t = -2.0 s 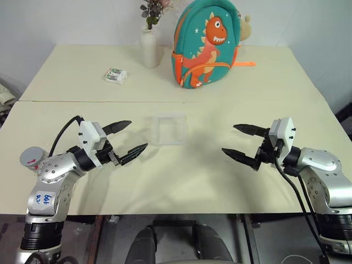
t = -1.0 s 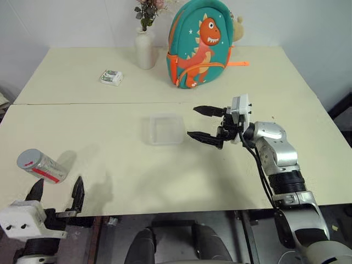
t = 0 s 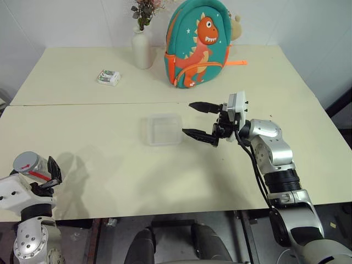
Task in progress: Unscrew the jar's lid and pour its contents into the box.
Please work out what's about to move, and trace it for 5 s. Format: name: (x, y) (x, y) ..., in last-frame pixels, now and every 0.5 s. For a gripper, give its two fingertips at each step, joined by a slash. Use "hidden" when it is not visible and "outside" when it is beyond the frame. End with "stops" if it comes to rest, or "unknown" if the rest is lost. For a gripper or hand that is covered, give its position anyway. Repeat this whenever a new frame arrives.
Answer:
silver jar with red stripe: (40, 169) (65, 159) (97, 146) (133, 138) (145, 144) (149, 145) (154, 149) (159, 153) (163, 151) (150, 147) (153, 147)
gray lid with red arrow: (26, 162) (53, 150) (88, 135) (127, 125) (142, 131) (146, 133) (151, 136) (156, 140) (159, 139) (146, 134) (150, 134)
left gripper: (16, 168)/(50, 156) (47, 154)/(76, 148) (86, 137)/(108, 140) (129, 125)/(144, 136) (145, 133)/(157, 144) (149, 134)/(161, 146) (154, 137)/(166, 152) (159, 141)/(171, 157) (162, 139)/(174, 156) (150, 136)/(162, 148) (153, 135)/(166, 148)
right gripper: (189, 104)/(182, 130) (186, 104)/(179, 129) (182, 104)/(174, 129) (168, 103)/(161, 129) (153, 110)/(145, 136) (145, 117)/(137, 142) (146, 124)/(146, 147) (146, 131)/(154, 152) (144, 130)/(156, 155) (146, 114)/(153, 144) (131, 116)/(130, 142)

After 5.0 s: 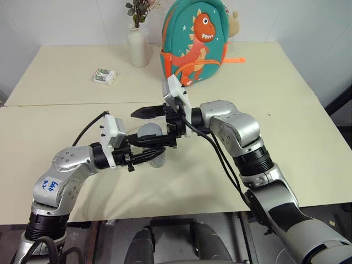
gray lid with red arrow: (150, 134) (145, 133) (145, 131) (147, 128) stops
left gripper: (153, 135)/(166, 148) (149, 135)/(161, 147) (149, 133)/(162, 145) (150, 131)/(163, 144) stops
right gripper: (131, 116)/(130, 142) (142, 113)/(143, 139) (145, 107)/(145, 133) (139, 108)/(138, 134) (134, 107)/(134, 135) (151, 107)/(152, 132) (167, 107)/(169, 128) (151, 112)/(151, 134) (143, 114)/(142, 137) (152, 112)/(152, 135) (155, 111)/(155, 134)

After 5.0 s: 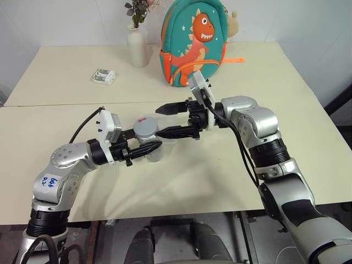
right gripper: (155, 111)/(155, 134) (161, 113)/(161, 134) (156, 113)/(157, 135) (148, 112)/(149, 136) (147, 112)/(148, 136) (151, 110)/(152, 134) (155, 108)/(157, 131) (148, 109)/(152, 133) (142, 109)/(143, 133) (147, 107)/(149, 132) (142, 111)/(144, 136)

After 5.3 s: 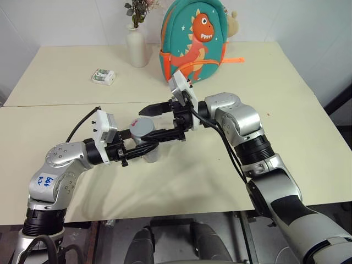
silver jar with red stripe: (147, 142) (146, 141) (147, 142) (147, 142) (147, 142) (147, 142) (147, 143) (143, 144) (136, 143) (128, 139) (112, 126)
gray lid with red arrow: (142, 128) (142, 128) (142, 128) (142, 128) (142, 128) (142, 125) (139, 109) (169, 98) (208, 119) (210, 137) (209, 138)
left gripper: (146, 130)/(159, 143) (146, 130)/(159, 142) (146, 130)/(159, 142) (146, 130)/(159, 143) (146, 130)/(159, 143) (147, 131)/(159, 143) (148, 133)/(160, 145) (144, 133)/(156, 147) (137, 132)/(149, 146) (130, 128)/(141, 141) (110, 115)/(125, 127)
right gripper: (139, 113)/(140, 138) (141, 112)/(143, 137) (146, 112)/(148, 136) (145, 112)/(148, 136) (138, 114)/(142, 138) (134, 112)/(138, 136) (131, 98)/(135, 116) (164, 88)/(163, 101) (207, 111)/(200, 121) (214, 119)/(205, 133) (203, 108)/(199, 130)

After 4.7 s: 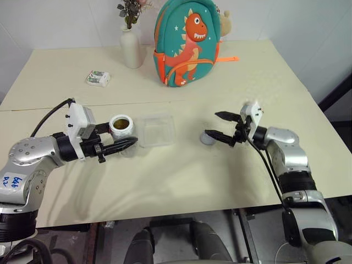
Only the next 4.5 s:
silver jar with red stripe: (124, 136) (103, 118) (115, 104) (135, 69) (148, 75) (130, 77) (78, 96) (75, 104) (73, 113) (74, 116)
small brown pellet: hidden hidden hidden hidden (158, 114) (151, 137) (151, 137) (151, 137) stops
left gripper: (126, 125)/(138, 139) (100, 108)/(116, 120) (114, 100)/(130, 112) (137, 70)/(149, 62) (149, 80)/(162, 78) (129, 78)/(143, 77) (68, 91)/(87, 95) (61, 109)/(84, 116) (54, 127)/(80, 136) (58, 123)/(86, 140)
right gripper: (215, 113)/(205, 131) (195, 104)/(195, 130) (200, 107)/(197, 130) (199, 105)/(193, 126) (200, 99)/(191, 116) (198, 99)/(189, 115) (196, 106)/(189, 125) (197, 109)/(191, 129) (199, 112)/(193, 133) (201, 113)/(197, 135)

